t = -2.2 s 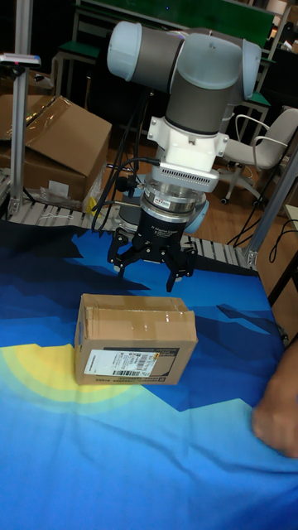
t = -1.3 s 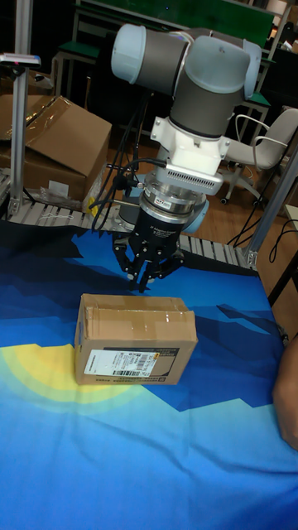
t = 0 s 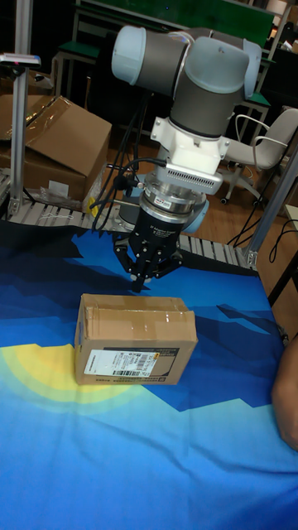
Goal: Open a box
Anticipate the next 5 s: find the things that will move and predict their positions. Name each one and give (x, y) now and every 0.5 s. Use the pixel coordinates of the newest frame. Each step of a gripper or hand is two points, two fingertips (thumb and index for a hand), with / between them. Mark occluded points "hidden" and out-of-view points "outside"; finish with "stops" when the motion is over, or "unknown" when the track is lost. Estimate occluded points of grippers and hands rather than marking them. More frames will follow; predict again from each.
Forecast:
black two-finger gripper: (134, 291)/(139, 292) (134, 291)/(138, 293) (134, 292)/(138, 293) (134, 292)/(139, 293) (135, 293)/(140, 294) (136, 293)/(141, 295) (140, 295)/(145, 296) (143, 296)/(148, 297) (144, 296)/(148, 297) (142, 297)/(146, 298) (140, 297)/(144, 298)

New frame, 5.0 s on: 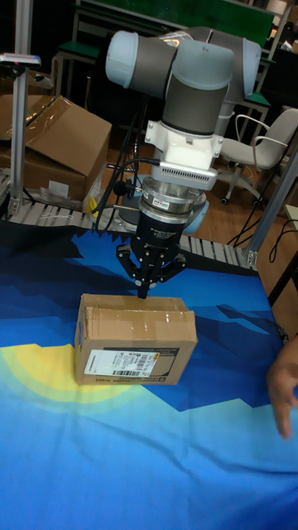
black two-finger gripper: (140, 297)/(144, 298) (139, 296)/(143, 298) (139, 294)/(143, 295) (139, 292)/(144, 292) (139, 296)/(144, 297) (140, 301)/(144, 301) (139, 305)/(144, 306) (138, 309)/(143, 311) (139, 315)/(145, 316) (146, 322)/(151, 324) (151, 327)/(156, 328)
human hand: (296, 404)/(287, 436) (296, 414)/(295, 439) (296, 416)/(296, 440) (296, 417)/(296, 441) (296, 417)/(296, 442) stops

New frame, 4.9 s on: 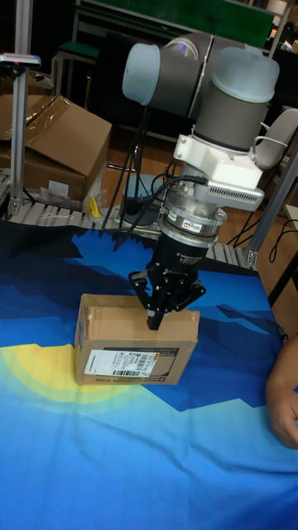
black two-finger gripper: (151, 328)/(156, 329) (150, 321)/(155, 323) (149, 315)/(154, 317) (149, 309)/(154, 310) (154, 321)/(159, 322) (160, 333)/(165, 334) (164, 346)/(170, 347) (165, 361)/(170, 362) (166, 376)/(171, 377) (169, 352)/(175, 353) (173, 322)/(179, 324)

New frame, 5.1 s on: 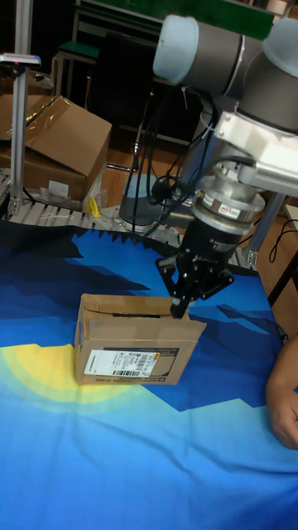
black two-finger gripper: (174, 316)/(180, 318) (173, 305)/(179, 306) (167, 311)/(172, 312) (161, 317)/(166, 318) (163, 334)/(168, 336) (166, 352)/(171, 354) (168, 370)/(173, 371) (166, 375)/(171, 377) (164, 382)/(169, 383) (156, 380)/(161, 382) (127, 345)/(132, 347)

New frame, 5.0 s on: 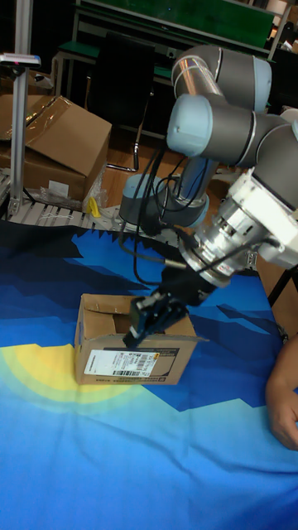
cardboard box with white label: (135, 340) (135, 340) (135, 340) (135, 340) (135, 339) (135, 339) (134, 338) (134, 336) (134, 333) (134, 330) (134, 329)
black two-finger gripper: (127, 345)/(132, 347) (132, 338)/(137, 340) (138, 331)/(142, 333) (142, 326)/(147, 327) (141, 324)/(146, 325) (140, 323)/(145, 324) (140, 319)/(145, 320) (143, 306)/(147, 308) (142, 296)/(146, 298) (141, 293)/(146, 295) (141, 300)/(146, 301)

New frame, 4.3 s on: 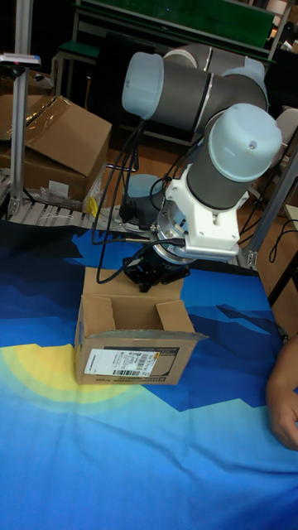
cardboard box with white label: (134, 331) (134, 329) (133, 328) (133, 328) (133, 329) (134, 330) (132, 331) (130, 332) (128, 334) stops
black two-finger gripper: (141, 291)/(146, 292) (141, 297)/(146, 298) (141, 303)/(146, 305) (142, 310)/(146, 312) (143, 317)/(147, 319) (144, 325)/(148, 326) (136, 328)/(141, 330) (123, 330)/(128, 331) (110, 331)/(114, 333) (102, 322)/(107, 324) (96, 311)/(101, 313)

